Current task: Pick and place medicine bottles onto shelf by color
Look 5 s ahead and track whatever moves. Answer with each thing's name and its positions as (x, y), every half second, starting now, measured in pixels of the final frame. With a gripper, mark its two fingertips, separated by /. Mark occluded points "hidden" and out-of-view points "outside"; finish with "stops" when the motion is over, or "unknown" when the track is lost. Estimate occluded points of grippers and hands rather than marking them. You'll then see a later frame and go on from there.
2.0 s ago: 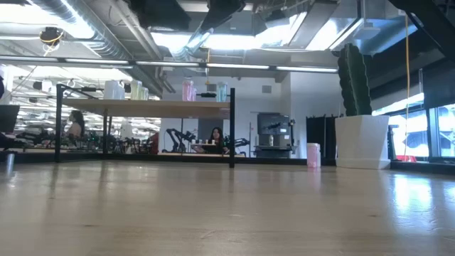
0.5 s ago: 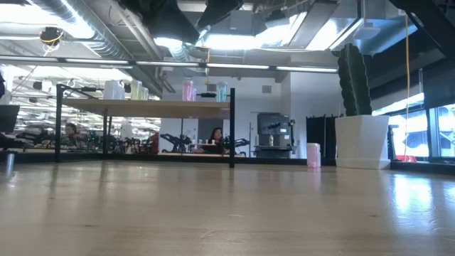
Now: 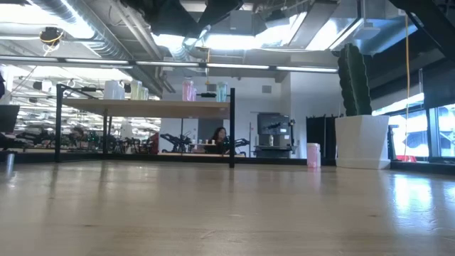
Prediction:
light blue medicine bottle: (196, 38) (196, 38) (196, 37) (202, 34) (213, 30) (218, 35) (183, 21) (188, 33) (202, 53) (210, 69) (211, 75)
robot's left gripper: (200, 35)/(201, 31) (200, 34)/(201, 32) (200, 34)/(201, 32) (198, 36)/(199, 34) (209, 31)/(211, 28) (223, 38)/(226, 37) (187, 20)/(190, 19) (191, 35)/(194, 32) (209, 45)/(211, 43) (213, 64)/(216, 63) (214, 70)/(216, 69)
robot's right gripper: (200, 28)/(198, 32) (200, 29)/(198, 32) (206, 36)/(204, 38) (224, 45)/(223, 48) (242, 7)/(242, 13) outside/(257, 0) outside/(265, 6) outside outside/(268, 8) outside/(268, 8) (268, 7)/(270, 13)

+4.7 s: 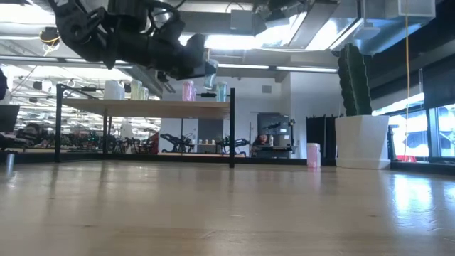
light blue medicine bottle: (210, 75) (212, 75) (214, 76) (215, 76) (215, 78) (219, 82) (219, 84) (220, 86) stops
robot's left gripper: (212, 71)/(215, 70) (215, 70)/(217, 69) (218, 73)/(220, 72) (218, 73)/(220, 72) (218, 75)/(221, 73) (222, 79)/(224, 78) (221, 82)/(223, 81) (222, 86)/(224, 85) (221, 87)/(224, 85) stops

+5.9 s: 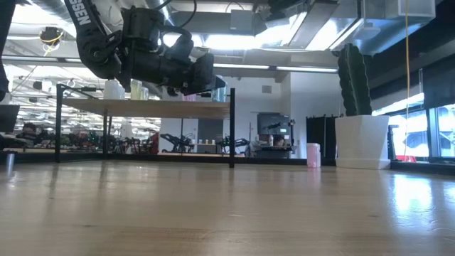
robot's left gripper: (217, 86)/(224, 84) (218, 84)/(225, 82) (217, 83)/(225, 81) (217, 75)/(225, 74) (214, 49)/(221, 48) (199, 76)/(205, 76) (206, 92)/(212, 92) (211, 93)/(217, 92) stops

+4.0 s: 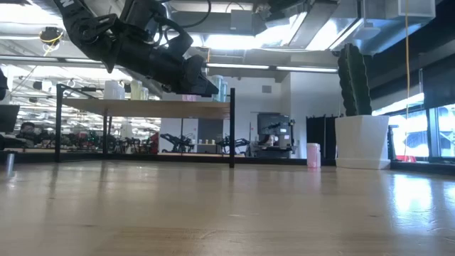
robot's left gripper: (212, 92)/(218, 91) (213, 91)/(219, 91) (211, 93)/(217, 92) (213, 91)/(218, 91) (211, 90)/(217, 89) (211, 91)/(217, 90) (211, 62)/(217, 61) (174, 21)/(175, 17) (146, 21)/(144, 15) (137, 19)/(135, 11) (136, 19)/(134, 10)
robot's right gripper: (268, 6)/(270, 13) (268, 6)/(270, 13) (268, 6)/(270, 13) (268, 6)/(270, 13) (268, 6)/(270, 13) (268, 6)/(270, 13) (268, 6)/(270, 13) (268, 6)/(270, 13) (267, 5)/(270, 13) outside/(294, 3) outside

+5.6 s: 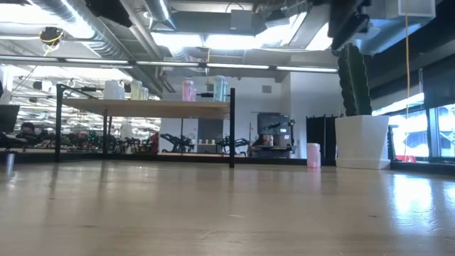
robot's right gripper: (329, 38)/(332, 50) (300, 77)/(317, 83) (290, 110)/(305, 115) (292, 113)/(306, 117) (294, 113)/(306, 117) (295, 114)/(305, 118) (297, 127)/(309, 129) (302, 137)/(317, 137) (302, 139)/(317, 139) stops

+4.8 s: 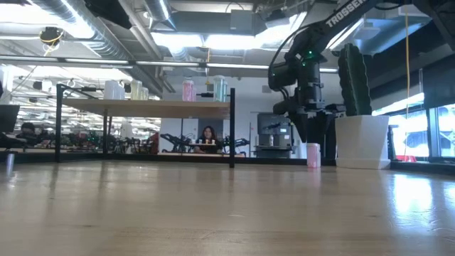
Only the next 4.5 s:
pink medicine bottle: (313, 156) (313, 156) (313, 156) (312, 156) (311, 155) (308, 153) (292, 129) (266, 106) (237, 113) (248, 132)
robot's right gripper: (303, 143)/(319, 142) (302, 143)/(317, 142) (308, 150)/(323, 150) (300, 153)/(315, 153) (304, 153)/(313, 152) (303, 153)/(311, 152) (288, 127)/(294, 128) (257, 91)/(259, 95) (236, 114)/(237, 118) (241, 125)/(241, 127)

